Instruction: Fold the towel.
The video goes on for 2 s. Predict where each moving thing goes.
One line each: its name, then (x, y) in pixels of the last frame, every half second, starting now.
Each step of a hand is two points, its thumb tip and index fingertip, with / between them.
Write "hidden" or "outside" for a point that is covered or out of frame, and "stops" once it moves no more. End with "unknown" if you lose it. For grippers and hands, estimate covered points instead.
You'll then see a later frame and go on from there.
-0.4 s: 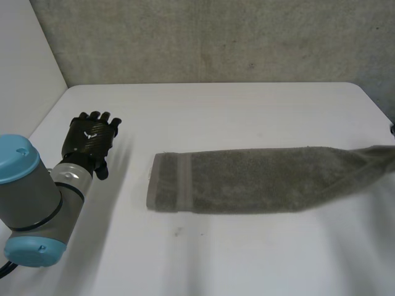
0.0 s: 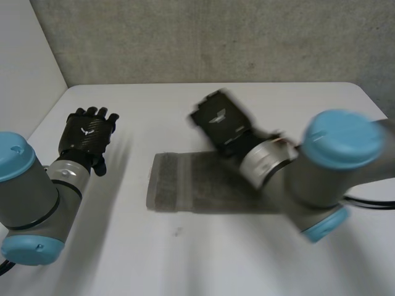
grey towel: (221, 176) (202, 181) (211, 181) (206, 184) (201, 187)
left robot hand: (101, 173)/(115, 115) (116, 169)/(132, 110) (159, 199)/(177, 144) (170, 196)/(185, 140) (180, 193)/(193, 137)
right robot hand: (202, 134)/(192, 120) (212, 181)/(180, 134) (276, 197)/(272, 176) (257, 192)/(249, 160) (238, 188)/(227, 143)

